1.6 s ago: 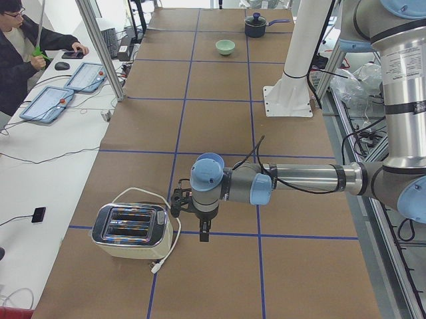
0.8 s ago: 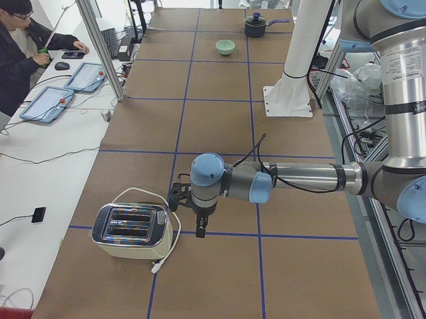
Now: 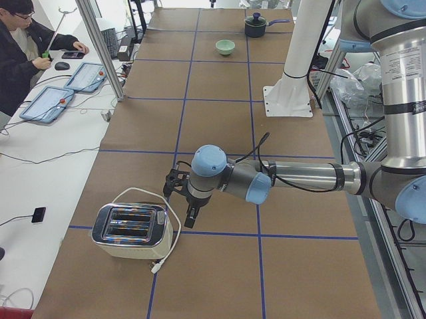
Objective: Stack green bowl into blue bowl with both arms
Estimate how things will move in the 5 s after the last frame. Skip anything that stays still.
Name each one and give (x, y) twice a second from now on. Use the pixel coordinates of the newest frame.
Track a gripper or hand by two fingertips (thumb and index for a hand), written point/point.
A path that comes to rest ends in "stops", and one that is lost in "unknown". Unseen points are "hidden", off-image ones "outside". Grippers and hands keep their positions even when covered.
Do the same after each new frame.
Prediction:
blue bowl: hidden hidden (210, 166) (210, 166) (210, 166) (208, 157) (205, 136) (202, 114) (203, 99) (206, 94) (209, 93)
robot's left gripper: (189, 224)/(196, 202) (169, 200)/(183, 180) (173, 184)/(186, 166) (187, 182)/(195, 165) (197, 183)/(204, 169) (202, 179)/(204, 175) (204, 166)/(204, 166) (198, 129)/(198, 128) (201, 104)/(201, 103) (204, 100)/(204, 99) (207, 101)/(207, 101)
robot's right gripper: (212, 9)/(211, 3) (202, 6)/(200, 1) (199, 14)/(197, 9) (199, 22)/(197, 17) stops

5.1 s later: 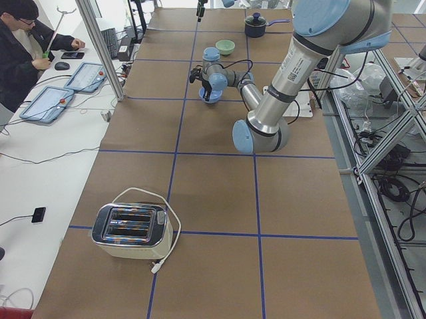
robot's left gripper: (207, 101)/(207, 101) (207, 102)/(208, 101) (205, 102)/(208, 95) (195, 105)/(201, 93) (172, 129)/(182, 117) (140, 182)/(158, 168) (149, 244)/(167, 221) (165, 263)/(181, 237) (168, 264)/(184, 239) (172, 267)/(187, 241) (177, 268)/(190, 241)
robot's right gripper: (198, 23)/(197, 17) (198, 23)/(197, 17) (198, 23)/(197, 17) (199, 23)/(197, 17) (203, 25)/(202, 21) (212, 30)/(211, 26) (218, 35)/(216, 30) (221, 39)/(219, 34) (224, 44)/(222, 40) stops

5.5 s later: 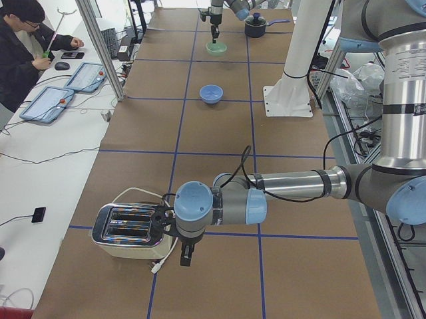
green bowl: (216, 49) (209, 60) (210, 73) (211, 87) (211, 90) stops
robot's left gripper: (186, 255)/(191, 228) (185, 243)/(190, 218) (185, 243)/(190, 217) (185, 243)/(191, 217) (185, 243)/(191, 217) (185, 243)/(191, 217) (185, 243)/(191, 217) (185, 243)/(191, 217) (185, 243)/(191, 217) (184, 240)/(189, 214) (182, 236)/(188, 211)
robot's right gripper: (211, 45)/(211, 45) (207, 54)/(206, 54) (211, 74)/(211, 74) (210, 81)/(210, 81) (211, 84)/(211, 83) (212, 85)/(212, 85) (211, 86)/(211, 85) (206, 85)/(207, 80) (189, 64)/(190, 57) (184, 32)/(183, 25) (200, 13)/(198, 7)

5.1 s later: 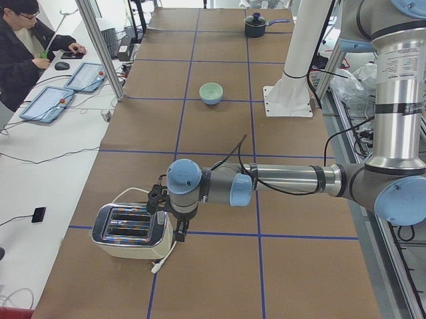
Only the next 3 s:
reacher tool with green handle: (55, 35) (55, 31) (49, 27) (42, 23) (38, 24) (35, 26) (31, 27)
hand on the left: (47, 59)/(50, 63) (46, 60)/(49, 63) (45, 54)/(49, 57) (44, 48)/(49, 51) (43, 49)/(48, 53) (42, 51)/(47, 54) (41, 53)/(46, 55)
robot's left gripper: (182, 236)/(188, 211) (181, 235)/(187, 211) (184, 240)/(190, 215) (189, 244)/(194, 219) (191, 245)/(196, 220) (194, 248)/(199, 223) (199, 251)/(204, 226)
robot's right gripper: (204, 10)/(203, 4) (213, 6)/outside stops

